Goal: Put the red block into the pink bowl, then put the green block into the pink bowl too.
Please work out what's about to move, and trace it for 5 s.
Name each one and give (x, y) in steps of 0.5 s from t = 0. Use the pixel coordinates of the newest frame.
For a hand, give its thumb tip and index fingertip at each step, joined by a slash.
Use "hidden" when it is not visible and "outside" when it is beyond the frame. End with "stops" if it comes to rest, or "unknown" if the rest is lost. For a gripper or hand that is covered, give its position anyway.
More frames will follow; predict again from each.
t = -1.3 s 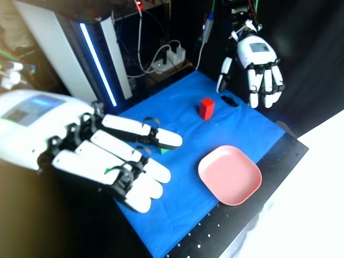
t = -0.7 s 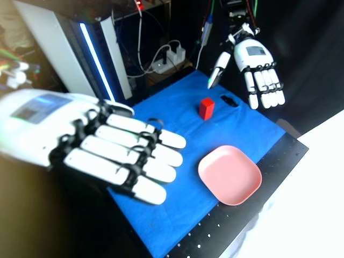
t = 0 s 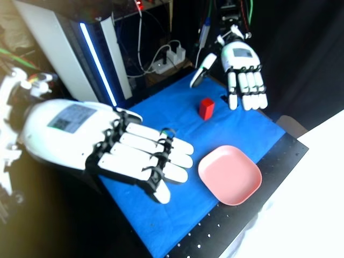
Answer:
red block: (207, 109) (207, 109) (207, 109) (207, 109) (214, 109) (232, 110) (251, 110) (260, 111) (251, 121) (241, 131) (236, 139)
left robot hand: (142, 120)/(193, 150) (142, 121)/(193, 151) (141, 122)/(192, 152) (141, 122)/(192, 153) (142, 123)/(193, 154) (147, 123)/(198, 152) (156, 122)/(207, 147) (164, 121)/(216, 143) (167, 119)/(219, 137) (171, 118)/(222, 131) (172, 117)/(224, 128)
right robot hand: (191, 87)/(233, 109) (194, 95)/(227, 115) (196, 102)/(221, 121) (198, 109)/(215, 125) (205, 110)/(217, 121) (223, 111)/(235, 123) (241, 112)/(255, 124) (250, 113)/(266, 125) (241, 122)/(256, 136) (232, 131)/(246, 148) (228, 136)/(242, 155)

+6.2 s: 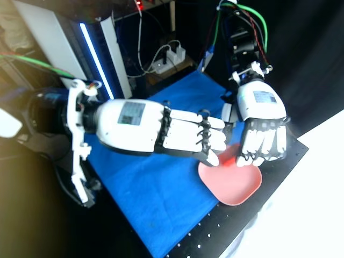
red block: (230, 155) (230, 161) (229, 168) (229, 173) stops
left robot hand: (172, 116)/(225, 125) (168, 115)/(218, 124) (163, 114)/(212, 124) (158, 114)/(205, 125) (161, 118)/(199, 129) (161, 124)/(190, 137) (158, 130)/(180, 143) (157, 133)/(174, 146) (157, 135)/(172, 147) (160, 137)/(176, 149) (169, 137)/(187, 150)
right robot hand: (226, 142)/(240, 165) (230, 136)/(250, 158) (235, 130)/(261, 152) (236, 126)/(266, 147) (234, 124)/(264, 145) (233, 126)/(259, 146) (232, 124)/(260, 145) (231, 124)/(260, 145) (229, 123)/(258, 144) (226, 114)/(264, 135) (220, 107)/(256, 125)

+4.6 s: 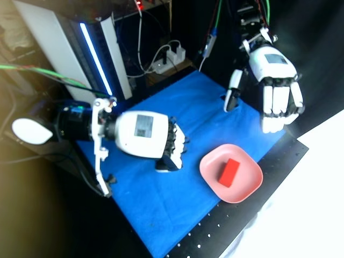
left robot hand: (161, 137)/(177, 149) (174, 137)/(192, 150) (197, 139)/(216, 154) (210, 149)/(228, 162) (212, 153)/(232, 165) (215, 155)/(233, 167) (214, 158)/(232, 169) (213, 159)/(231, 171) (213, 160)/(235, 171) (215, 157)/(249, 168) (216, 155)/(259, 166)
right robot hand: (226, 111)/(266, 132) (220, 106)/(256, 123) (216, 101)/(251, 112) (207, 96)/(241, 105) (203, 95)/(237, 103) stops

